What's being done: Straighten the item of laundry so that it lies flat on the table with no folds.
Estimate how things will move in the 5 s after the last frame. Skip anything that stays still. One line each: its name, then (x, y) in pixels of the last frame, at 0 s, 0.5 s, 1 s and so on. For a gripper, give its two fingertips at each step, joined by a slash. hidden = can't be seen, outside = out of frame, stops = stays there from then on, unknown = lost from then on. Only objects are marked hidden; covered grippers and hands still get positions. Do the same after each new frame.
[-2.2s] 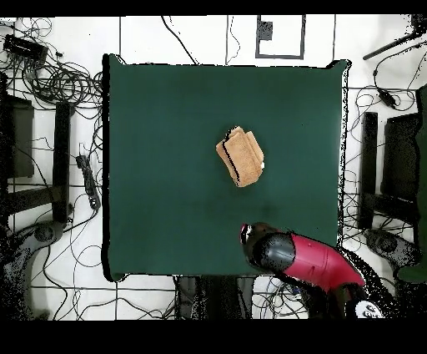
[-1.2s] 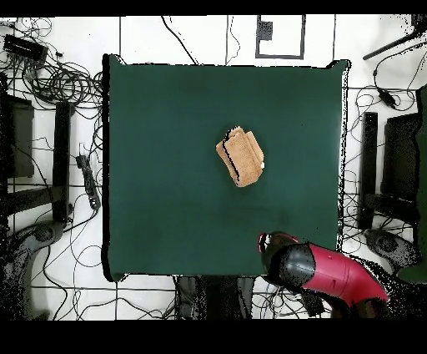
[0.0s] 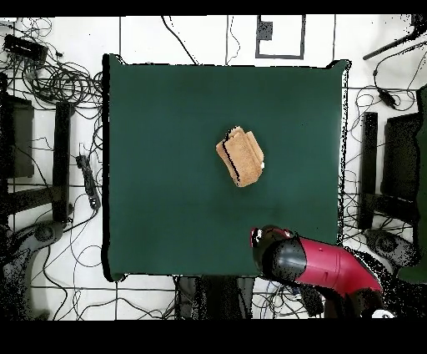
gripper: (262, 233)/(276, 234) (253, 230)/(267, 230) (246, 212)/(261, 212) (239, 186)/(253, 185) (234, 179)/(247, 177) (233, 174)/(247, 172) (238, 163)/(252, 161) (239, 158)/(253, 157) (240, 155)/(254, 154) stops

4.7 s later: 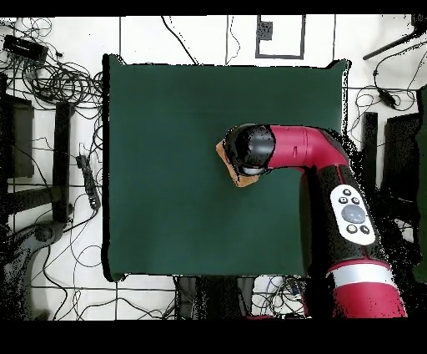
gripper: (239, 155)/(253, 153) (235, 157)/(249, 155) (235, 158)/(248, 156) (235, 156)/(249, 155) (235, 156)/(249, 154) (236, 156)/(249, 154) (242, 155)/(242, 155) (240, 154)/(240, 154) stops

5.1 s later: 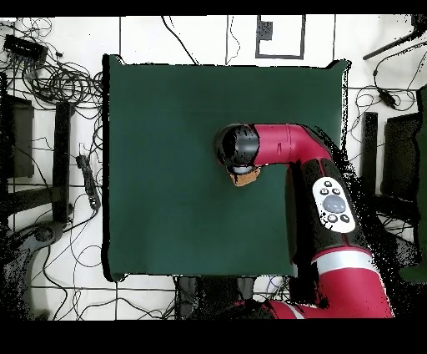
tan towel: (241, 156) (240, 154) (238, 150) (237, 148) (237, 148) (236, 148) (236, 147) (235, 146) (235, 145) (236, 147) (239, 149)
gripper: (238, 155)/(238, 155) (238, 153)/(238, 153) (238, 146)/(238, 146) (237, 144)/(237, 144) (237, 144)/(237, 144) (237, 145)/(237, 145) (239, 148)/(239, 148) (239, 148)/(239, 148) (240, 147)/(240, 147) (241, 150)/(241, 150) (244, 151)/(244, 151)

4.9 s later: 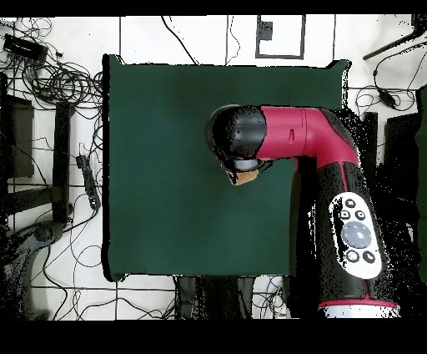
tan towel: (238, 148) (242, 152) (244, 155) (246, 156) (247, 156) (250, 152) (253, 146) (259, 133) (261, 122) (260, 116) (261, 118)
gripper: (244, 151)/(244, 151) (247, 154)/(247, 154) (247, 159)/(247, 159) (247, 160)/(247, 160) (248, 161)/(248, 161) (250, 158)/(250, 158) (254, 150)/(254, 150) (264, 139)/(264, 139) (269, 119)/(269, 119) (269, 114)/(269, 114) (262, 113)/(262, 113)

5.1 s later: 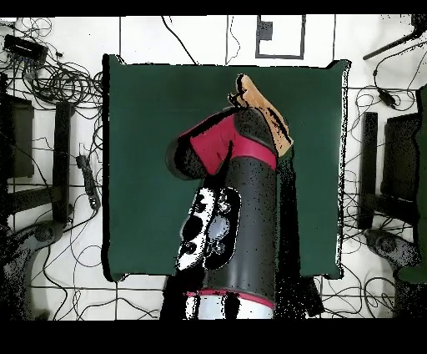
tan towel: (262, 119) (264, 127) (268, 138) (266, 147) (262, 151) (259, 153) (254, 152) (245, 145) (240, 137) (230, 135) (228, 134)
gripper: (258, 112)/(258, 112) (252, 121)/(252, 121) (255, 138)/(255, 138) (250, 149)/(250, 149) (242, 155)/(242, 155) (237, 157)/(237, 157) (234, 149)/(234, 149) (224, 136)/(224, 136) (214, 128)/(214, 128) (204, 123)/(216, 124) (203, 121)/(216, 122)

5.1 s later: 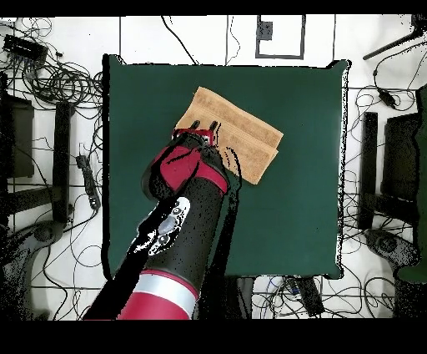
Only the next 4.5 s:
gripper: (203, 121)/(216, 122) (206, 112)/(220, 114) (230, 106)/(244, 111) (238, 110)/(252, 114) (230, 113)/(244, 113) (218, 114)/(232, 111) (218, 119)/(233, 114) (216, 124)/(229, 118) (212, 129)/(224, 121) (217, 130)/(227, 119)

